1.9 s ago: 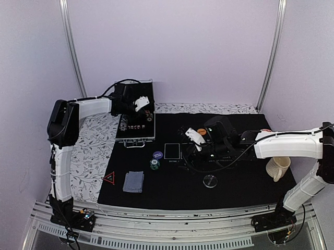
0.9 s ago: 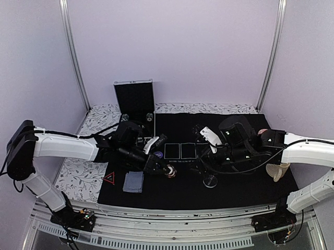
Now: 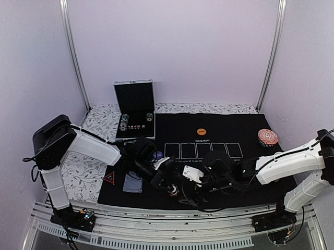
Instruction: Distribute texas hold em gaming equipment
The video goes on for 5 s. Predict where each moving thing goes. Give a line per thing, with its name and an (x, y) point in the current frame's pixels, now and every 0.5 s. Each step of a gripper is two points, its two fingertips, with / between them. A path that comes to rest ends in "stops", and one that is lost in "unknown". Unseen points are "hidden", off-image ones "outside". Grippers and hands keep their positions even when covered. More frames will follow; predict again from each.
left gripper: (169, 192)/(175, 187) (167, 191)/(174, 187) (166, 191)/(173, 187) (165, 190)/(173, 186) (164, 189)/(172, 185) (156, 181)/(167, 177) (139, 151)/(146, 146) (128, 148)/(134, 143) stops
right gripper: (179, 201)/(184, 194) (172, 198)/(175, 190) (168, 195)/(171, 187) (167, 195)/(170, 187) (166, 193)/(170, 185) (170, 173)/(170, 164) (170, 155)/(170, 146) (166, 187)/(177, 182) (165, 193)/(176, 189) (165, 196)/(176, 191) (166, 198)/(176, 192)

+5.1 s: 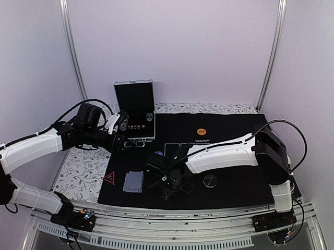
right gripper: (166, 198)/(175, 192) (167, 198)/(175, 193) (167, 197)/(175, 192) (176, 176)/(183, 172) (213, 131)/(220, 131) (219, 128)/(226, 128) (216, 130)/(226, 128) (213, 129)/(229, 127) (216, 118)/(231, 116) (219, 132)/(228, 131) (218, 132)/(227, 131)

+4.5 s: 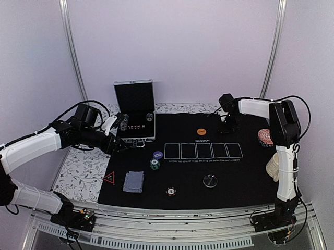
right gripper: (219, 132)/(228, 131) (218, 132)/(227, 131) (218, 132)/(226, 131) (191, 159)/(198, 156) (167, 185)/(174, 181) (166, 197)/(174, 192) (167, 197)/(174, 193) (167, 196)/(173, 192) (165, 192)/(173, 188) (164, 200)/(173, 194) (164, 200)/(172, 195)

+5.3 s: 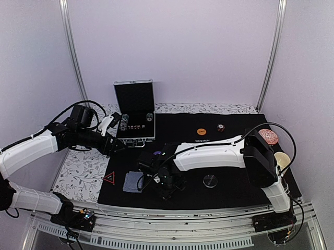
right gripper: (164, 199)/(172, 195) (166, 200)/(172, 195) (167, 200)/(173, 195) (163, 201)/(171, 196) (164, 201)/(171, 197) (165, 206)/(171, 201) (166, 211)/(172, 206) (164, 212)/(176, 209) (163, 214)/(179, 212) stops

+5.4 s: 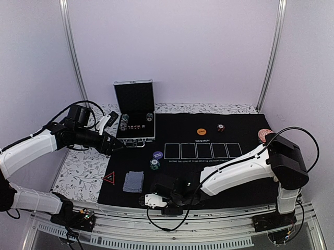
left gripper: (124, 148)/(126, 146) (124, 148)/(126, 146) (124, 148)/(126, 146) (124, 147)/(125, 145) (124, 147)/(125, 145) (124, 147)/(125, 145) (123, 147)/(125, 145) (129, 161)/(130, 159) (139, 186)/(140, 184) (149, 211)/(151, 208) (153, 216)/(155, 213)
right gripper: (162, 214)/(181, 214) (163, 215)/(182, 215) (163, 216)/(182, 216) (164, 217)/(183, 217) (165, 217)/(184, 218) (165, 217)/(184, 218) (165, 216)/(184, 218) (166, 214)/(183, 216) (170, 212)/(181, 214) (173, 210)/(179, 211) (172, 210)/(178, 212)

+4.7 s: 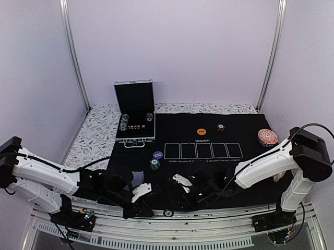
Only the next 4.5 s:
red and black poker chip: (168, 213) (168, 213) (168, 213) (168, 213) (172, 187) (197, 151) (223, 120) (222, 121) (221, 123) (221, 124)
left gripper: (152, 216)/(153, 214) (154, 216)/(156, 213) (155, 216)/(157, 213) (155, 216)/(156, 213) (156, 201)/(155, 195) (151, 183)/(150, 176) (145, 168)/(144, 162) (143, 166)/(143, 160) (142, 164)/(142, 158) (140, 162)/(141, 157)
right gripper: (174, 209)/(180, 210) (170, 210)/(177, 212) (168, 211)/(175, 214) (168, 211)/(173, 214) (173, 184)/(176, 188) (199, 148)/(201, 152) (224, 117)/(225, 121) (224, 119)/(225, 122) (223, 121)/(224, 124) (222, 122)/(224, 125)

